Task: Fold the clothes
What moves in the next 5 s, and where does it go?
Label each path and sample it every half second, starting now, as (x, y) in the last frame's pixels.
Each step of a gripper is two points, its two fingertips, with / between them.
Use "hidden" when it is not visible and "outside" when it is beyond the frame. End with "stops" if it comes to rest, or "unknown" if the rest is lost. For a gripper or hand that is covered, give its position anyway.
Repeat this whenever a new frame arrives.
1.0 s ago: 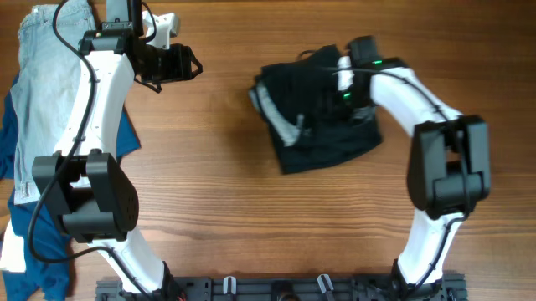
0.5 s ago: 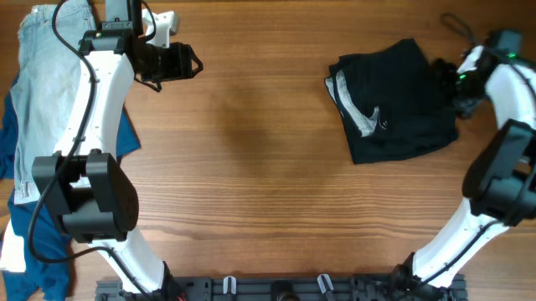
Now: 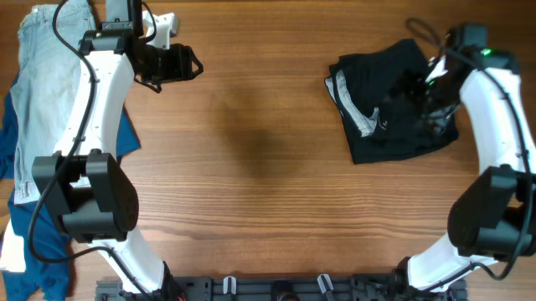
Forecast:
folded black shorts: (393, 104) (393, 102) (398, 90) (410, 74) (422, 57) (429, 47) stops
robot's right gripper: (384, 100)/(414, 125) (352, 136)/(383, 144) (375, 115)/(375, 115) (406, 75)/(406, 75) (395, 74)/(418, 81) (393, 55)/(433, 62) (400, 71)/(433, 92) (396, 124)/(449, 114) (371, 157)/(419, 143) (363, 163)/(407, 150) (363, 163)/(407, 150)

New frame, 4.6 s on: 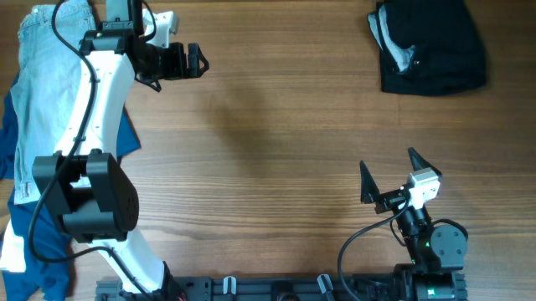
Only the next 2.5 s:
robot's left gripper: (173, 70)/(207, 66) (169, 58)/(208, 58) (130, 118)/(177, 122) (143, 153)/(189, 161) (146, 156)/(190, 164) (146, 156)/(190, 164)

